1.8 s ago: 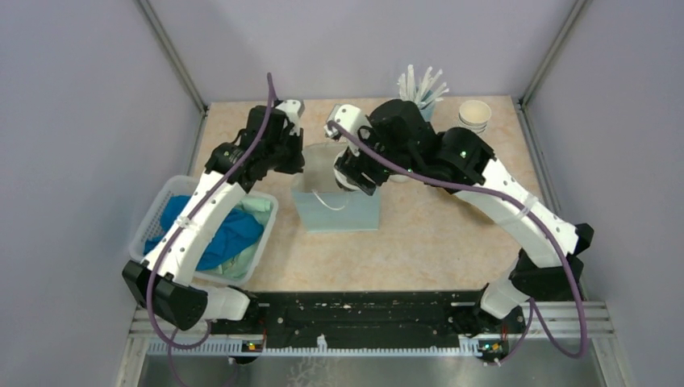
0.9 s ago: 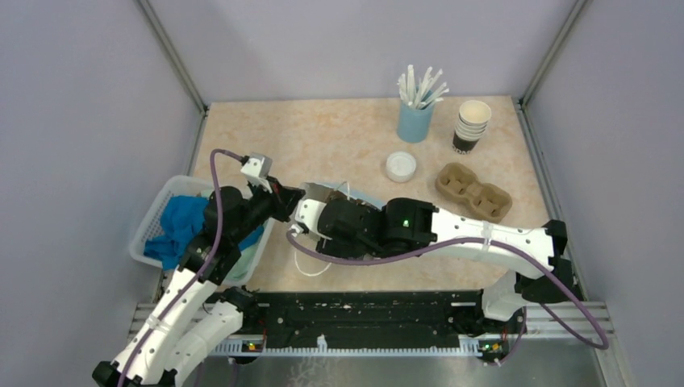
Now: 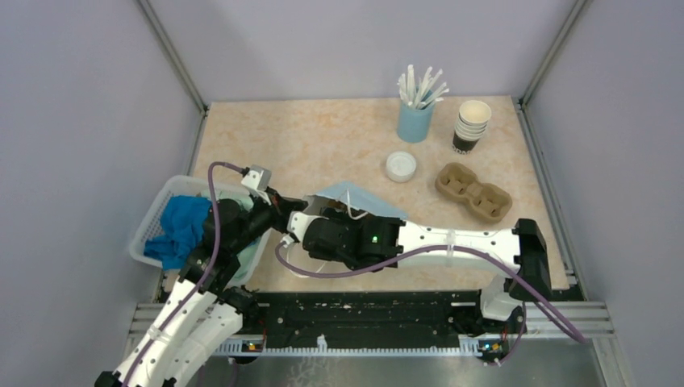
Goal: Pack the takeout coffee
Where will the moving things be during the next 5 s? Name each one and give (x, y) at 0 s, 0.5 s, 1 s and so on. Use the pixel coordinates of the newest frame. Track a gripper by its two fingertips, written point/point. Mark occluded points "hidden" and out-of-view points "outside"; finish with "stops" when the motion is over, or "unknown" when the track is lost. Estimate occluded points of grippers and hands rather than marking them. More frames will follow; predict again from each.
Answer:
light blue paper bag: (348, 221) (350, 219) (348, 218) (345, 211) (343, 211) (342, 210) (341, 210) (341, 208) stops
robot's left gripper: (307, 201)/(307, 201) (295, 205)/(304, 207) (296, 205)/(305, 208) (304, 201)/(304, 201) (300, 213)/(300, 213) stops
robot's right gripper: (341, 240)/(348, 217) (340, 243)/(347, 220) (340, 240)/(348, 217) (348, 234)/(356, 211) (349, 221)/(358, 198) (348, 219)/(353, 196) (349, 225)/(348, 201) (355, 216)/(354, 193) (361, 204)/(364, 181) (357, 200)/(360, 178) (354, 202)/(357, 180)

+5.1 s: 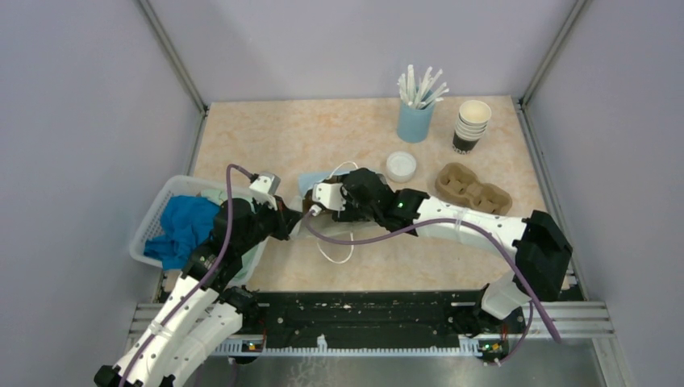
light blue paper bag: (339, 204) (339, 201) (340, 197) (339, 206) (336, 206) (331, 204) (331, 211) (332, 221) stops
robot's left gripper: (302, 214)/(302, 214) (302, 213)/(302, 213) (307, 207)/(307, 207) (305, 210)/(305, 210) (297, 196)/(298, 196) (281, 179)/(293, 178) (266, 172)/(285, 171) (267, 173)/(286, 172) (273, 178)/(291, 177) stops
robot's right gripper: (354, 202)/(357, 180) (352, 200)/(355, 179) (351, 206)/(355, 184) (355, 225)/(360, 204) (349, 225)/(355, 205) (343, 223)/(349, 204) (340, 226)/(349, 200) (341, 236)/(353, 205) (335, 222)/(352, 192) (328, 197)/(348, 168) (376, 106)/(405, 95)

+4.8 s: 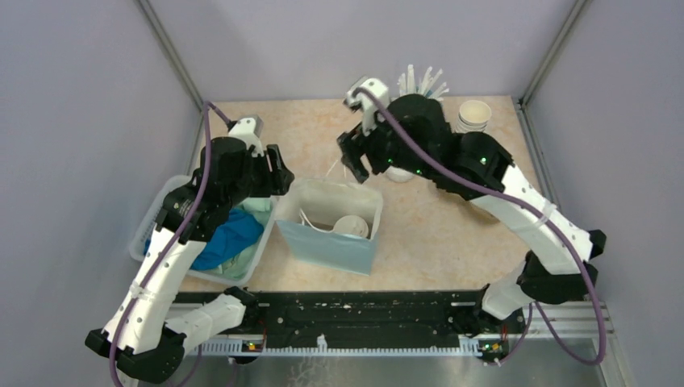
white wrapped straw: (411, 94) (411, 94) (411, 94) (411, 94) (411, 93) (419, 78) (435, 50) (408, 94) (367, 162) (353, 187) (341, 210)
robot's left gripper: (271, 176)/(292, 175) (267, 171)/(292, 172) (268, 170)/(295, 172) (270, 172)/(297, 174) (267, 176)/(295, 178) (258, 174)/(286, 176) (256, 172)/(284, 171) (249, 178)/(273, 171) (249, 187)/(270, 179) (251, 175)/(277, 168) (244, 148)/(276, 146)
robot's right gripper: (344, 157)/(368, 136) (413, 62)/(444, 64) (403, 70)/(423, 69) (412, 78)/(426, 77) (419, 77)/(421, 77) (428, 52)/(428, 52) outside (466, 63)/(466, 63) (386, 110)/(387, 110) (317, 169)/(317, 169) (300, 172)/(322, 155)

